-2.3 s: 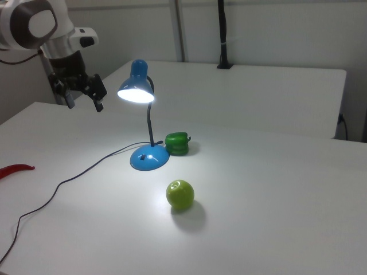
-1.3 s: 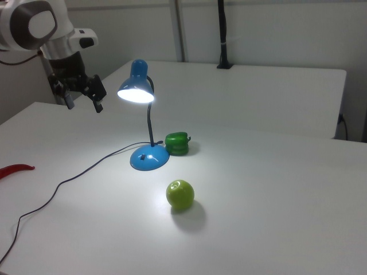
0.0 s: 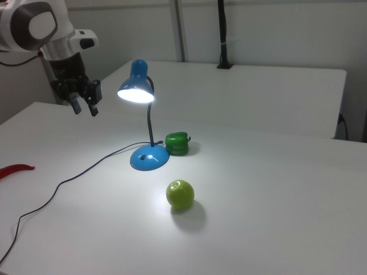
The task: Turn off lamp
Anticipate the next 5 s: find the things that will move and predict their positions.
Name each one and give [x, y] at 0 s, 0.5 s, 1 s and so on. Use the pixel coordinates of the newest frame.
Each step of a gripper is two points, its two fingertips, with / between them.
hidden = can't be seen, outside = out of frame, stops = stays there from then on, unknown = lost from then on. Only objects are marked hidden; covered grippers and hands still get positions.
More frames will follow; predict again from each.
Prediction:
gripper: [96, 114]/[80, 112] [92, 115]/[85, 114] [87, 116]/[87, 116] [84, 120]/[84, 120] [87, 132]/[87, 132] [90, 152]/[90, 152] [98, 161]/[98, 161] [114, 160]/[114, 160] [124, 153]/[124, 153] [136, 152]/[136, 152] [138, 155]/[138, 155]

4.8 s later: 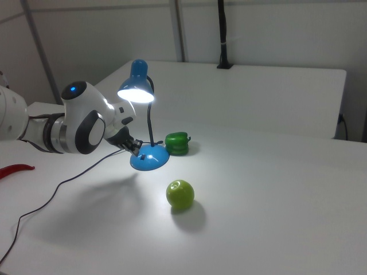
gripper: [137, 154]/[137, 154] [140, 156]/[140, 156] [141, 157]/[141, 157] [142, 157]/[142, 157] [143, 158]/[142, 158] [143, 158]/[143, 158] [143, 158]/[143, 158] [143, 160]/[143, 160] [143, 170]/[143, 170] [129, 167]/[128, 167] [114, 150]/[96, 148]

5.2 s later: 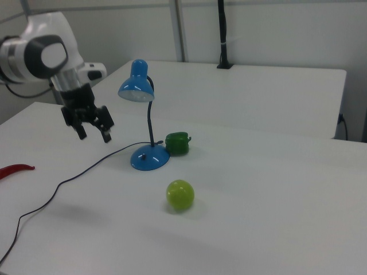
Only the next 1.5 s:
gripper: [107, 140]/[85, 137] [85, 112]/[62, 105] [98, 109]/[71, 103] [104, 105]/[76, 100]

